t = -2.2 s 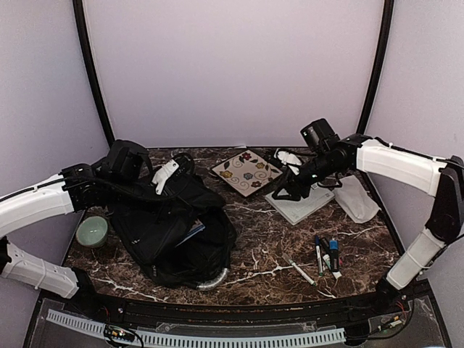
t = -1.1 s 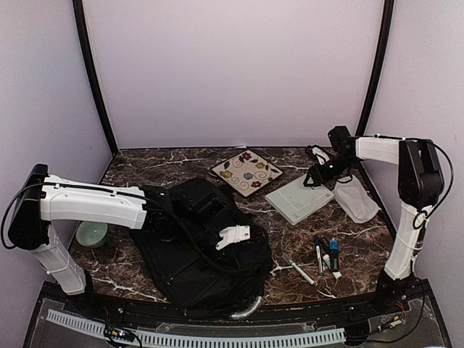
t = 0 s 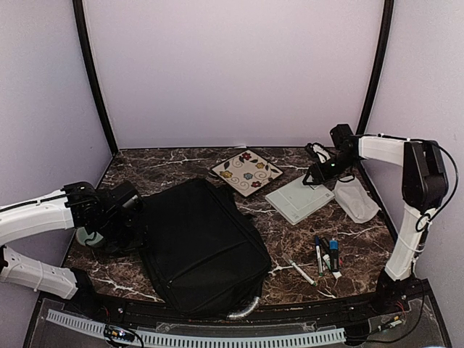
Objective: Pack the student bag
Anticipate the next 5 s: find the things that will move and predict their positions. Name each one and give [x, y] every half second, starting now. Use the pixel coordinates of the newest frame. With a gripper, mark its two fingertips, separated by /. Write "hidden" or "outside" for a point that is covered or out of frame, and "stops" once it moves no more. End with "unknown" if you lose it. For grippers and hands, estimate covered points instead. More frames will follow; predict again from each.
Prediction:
black backpack: [203, 246] [203, 239] [191, 232] [191, 232] [191, 232] [191, 232] [191, 232] [191, 232] [191, 232] [191, 232] [187, 234]
pale green wrapped notebook: [300, 199] [300, 199] [300, 199] [300, 199] [300, 199] [300, 199] [301, 199] [300, 200] [293, 206] [287, 212] [280, 219]
left gripper: [145, 239]/[141, 247] [151, 227]/[148, 231] [149, 206]/[144, 212] [169, 195]/[164, 203] [232, 206]/[228, 213] [268, 211]/[265, 218] [271, 210]/[268, 218] [274, 209]/[270, 218] [275, 209]/[269, 216] [270, 217]/[265, 223] [271, 231]/[265, 236]
right gripper: [303, 183]/[317, 184] [304, 182]/[318, 183] [308, 185]/[322, 186] [311, 189]/[326, 189] [312, 188]/[326, 188] [311, 188]/[325, 188] [308, 187]/[323, 186] [305, 189]/[319, 187] [299, 193]/[314, 191] [292, 198]/[307, 196] [281, 202]/[296, 199]

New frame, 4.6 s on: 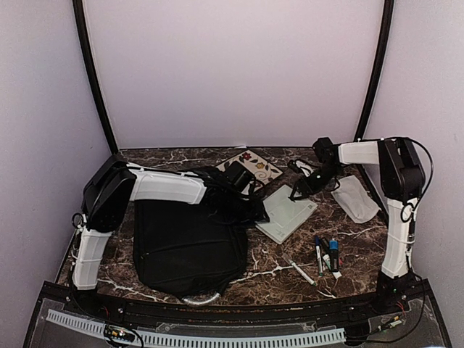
pale green wrapped notebook: [286, 214] [278, 221] [269, 236] [261, 248] [261, 248] [260, 248] [260, 245] [260, 242] [265, 231] [268, 204] [271, 177]
left gripper: [269, 219]/[264, 225] [272, 235]/[265, 240] [274, 221]/[269, 227] [274, 214]/[269, 220] [260, 235]/[255, 240] [253, 243]/[248, 247] [253, 244]/[248, 249] [253, 245]/[248, 250] [256, 243]/[251, 248] [249, 208]/[245, 213] [240, 171]/[238, 175]
right gripper: [291, 199]/[305, 196] [279, 202]/[293, 200] [271, 205]/[283, 205] [268, 212]/[278, 213] [281, 231]/[292, 231] [280, 242]/[287, 246] [277, 237]/[283, 241] [274, 232]/[279, 235] [280, 219]/[283, 222] [285, 195]/[287, 197] [290, 169]/[291, 172]

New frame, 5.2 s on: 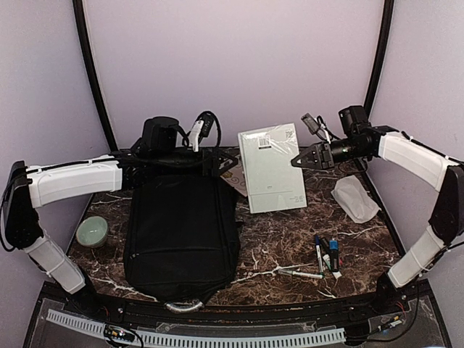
black backpack: [183, 238] [183, 238] [183, 238] [183, 238] [183, 238] [183, 238] [183, 238] [183, 238] [183, 238] [184, 235] [184, 223]
pale green wrapped notebook: [272, 168] [266, 164] [266, 165] [269, 163] [266, 157] [267, 155] [272, 161] [277, 166] [279, 166] [279, 165] [280, 162]
left gripper: [238, 159]/[236, 164] [252, 169]/[252, 172] [252, 164]/[252, 166] [255, 161]/[255, 163] [255, 155]/[255, 157] [254, 154]/[254, 157] [231, 191]/[226, 197] [207, 235]/[198, 244] [195, 276]/[186, 282] [198, 279]/[192, 282] [200, 256]/[196, 259]
right gripper: [291, 162]/[292, 164] [286, 156]/[286, 158] [285, 156]/[286, 158] [287, 162]/[288, 165] [286, 170]/[287, 172] [286, 170]/[287, 173] [290, 175]/[290, 177] [293, 179]/[294, 181] [295, 179]/[296, 181] [296, 178]/[296, 180] [297, 174]/[299, 176]

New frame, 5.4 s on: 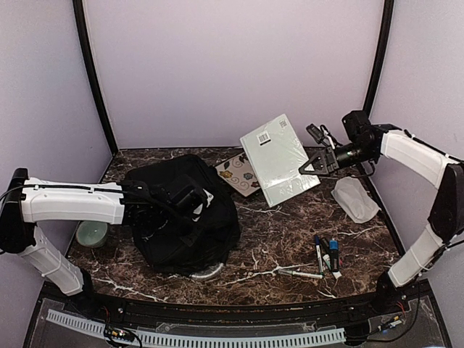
black backpack: [184, 214] [185, 201] [183, 197] [181, 196] [178, 195] [176, 196] [178, 198] [188, 207] [195, 208] [205, 203] [200, 207]
pale green wrapped notebook: [280, 160] [272, 195] [256, 228] [218, 233] [199, 216] [194, 213] [195, 215] [191, 216] [198, 219] [205, 219] [199, 222]
left gripper: [202, 240]/[199, 242] [198, 190]/[197, 192] [206, 182]/[206, 185] [202, 179]/[202, 181] [198, 179]/[198, 181] [197, 183]/[197, 185] [200, 185]/[200, 187] [208, 192]/[208, 194] [206, 192]/[206, 195] [200, 188]/[200, 190] [197, 188]/[197, 190]
right gripper: [299, 170]/[300, 173] [293, 201]/[295, 203] [280, 228]/[282, 230] [238, 229]/[240, 231] [217, 211]/[219, 213] [210, 209]/[213, 211] [213, 211]/[215, 213] [218, 208]/[222, 211] [222, 213]/[232, 216] [234, 219]/[246, 222] [235, 225]/[248, 227]

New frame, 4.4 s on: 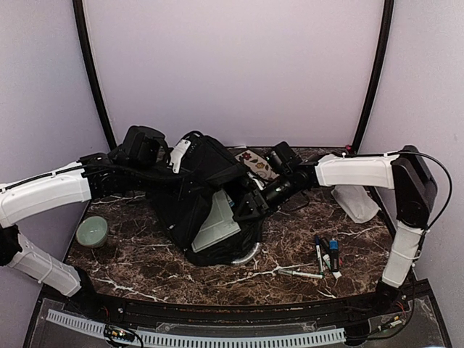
black backpack: [206, 202] [200, 206] [196, 210] [196, 210] [196, 210] [196, 209] [195, 208] [195, 210] [196, 211] stops
pale green wrapped notebook: [207, 218] [200, 221] [195, 223] [195, 223] [195, 223] [194, 216] [194, 208] stops
left gripper: [200, 188]/[200, 190] [198, 188]/[198, 190] [196, 188]/[196, 190] [196, 187]/[196, 189] [196, 187]/[196, 189] [195, 186]/[195, 188] [193, 186]/[193, 188] [194, 190]/[194, 192] [197, 198]/[197, 200] [201, 206]/[201, 208] [203, 213]/[203, 215]
right gripper: [233, 217]/[245, 221] [235, 224]/[248, 227] [222, 217]/[234, 230] [182, 228]/[190, 237] [175, 239]/[183, 246] [180, 233]/[186, 239] [187, 221]/[192, 228] [217, 213]/[224, 219] [282, 199]/[292, 203] [344, 187]/[358, 188] [364, 195]/[371, 195]

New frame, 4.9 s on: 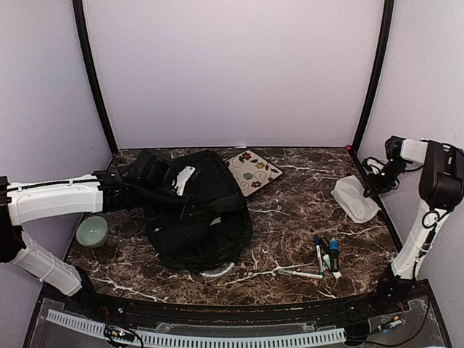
white fabric pencil pouch: [355, 199] [354, 198] [343, 195] [314, 189] [284, 184] [272, 181] [274, 185] [277, 198] [280, 217] [276, 227] [276, 227]
left gripper: [203, 212]/[203, 215] [203, 214]/[203, 216] [204, 215]/[204, 218] [208, 212]/[207, 216] [226, 205]/[225, 211] [249, 197]/[248, 202] [258, 193]/[257, 197] [258, 198]/[257, 200] [256, 200]/[255, 203] [254, 203]/[254, 206] [253, 206]/[252, 208]
right gripper: [364, 195]/[372, 195] [364, 195]/[369, 196] [353, 190]/[355, 192] [322, 179]/[325, 181] [293, 174]/[295, 176] [280, 170]/[282, 172] [281, 176]/[283, 178] [286, 193]/[288, 195] [284, 216]/[290, 218] [275, 219]/[298, 222] [267, 229]/[288, 231]

